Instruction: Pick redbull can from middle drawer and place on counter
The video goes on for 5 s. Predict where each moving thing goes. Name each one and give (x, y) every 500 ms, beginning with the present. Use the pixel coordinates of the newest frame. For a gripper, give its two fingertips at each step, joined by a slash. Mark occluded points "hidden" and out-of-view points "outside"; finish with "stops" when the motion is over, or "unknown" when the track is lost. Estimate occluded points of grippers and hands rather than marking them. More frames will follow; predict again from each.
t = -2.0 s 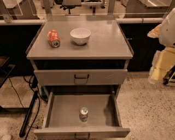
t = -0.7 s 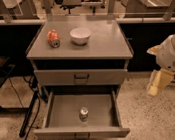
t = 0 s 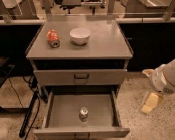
yellow-fingered gripper: (142, 112)/(143, 72) (134, 114)/(138, 76) (126, 116)/(133, 81) (120, 119)/(129, 86) (117, 121)/(127, 90) (114, 124)/(125, 95) (113, 125)/(124, 96) (108, 125)/(118, 98) (103, 126)/(113, 101) (99, 126)/(109, 102) (96, 125)/(106, 103)

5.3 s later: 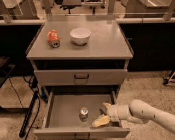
yellow-fingered gripper: (93, 125)/(103, 104) (88, 123)/(98, 102) (86, 122)/(95, 101) (84, 122)/(94, 102) (82, 122)/(91, 102) (82, 122)/(90, 104) (79, 122)/(89, 104) (79, 121)/(88, 105) (78, 119)/(85, 106) (79, 116)/(83, 109) (79, 115)/(83, 109)

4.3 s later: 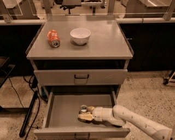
silver Red Bull can: (84, 113) (84, 114) (83, 112) (83, 108) (83, 103) (84, 102) (88, 99) (93, 97) (96, 92) (100, 87) (104, 86)
yellow-fingered gripper: (79, 116)/(83, 109) (79, 115)/(83, 109) (79, 113)/(82, 107) (78, 110)/(82, 104) (78, 105)/(83, 98) (80, 103)/(84, 97) (83, 100)/(88, 93) (88, 97)/(94, 91) (91, 92)/(97, 86) (95, 87)/(102, 80) (98, 86)/(105, 80)

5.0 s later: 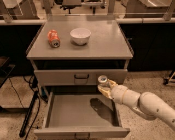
silver Red Bull can: (104, 86) (103, 83) (102, 79) (104, 76) (106, 75) (105, 67) (106, 63) (110, 55) (113, 50) (113, 43) (113, 40)
yellow-fingered gripper: (98, 86)/(105, 80) (97, 82)/(104, 76) (96, 78)/(104, 72) (97, 75)/(105, 69) (99, 74)/(107, 68) (99, 67)/(107, 60) (99, 62)/(108, 56) (103, 56)/(112, 48) (106, 51)/(115, 43) (106, 44)/(115, 37) (106, 40)/(116, 34)

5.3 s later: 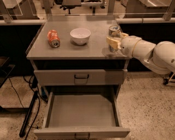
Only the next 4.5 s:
silver Red Bull can: (114, 39) (111, 38) (109, 38) (107, 36) (106, 35) (108, 35) (110, 35) (109, 35) stops
yellow-fingered gripper: (107, 39)/(116, 33) (105, 38)/(114, 33) (103, 37)/(112, 33) (101, 36)/(110, 31) (100, 34)/(108, 30) (102, 34)/(110, 30) (104, 35)/(112, 31) (104, 35)/(112, 31) (102, 37)/(113, 32) (100, 39)/(113, 32)

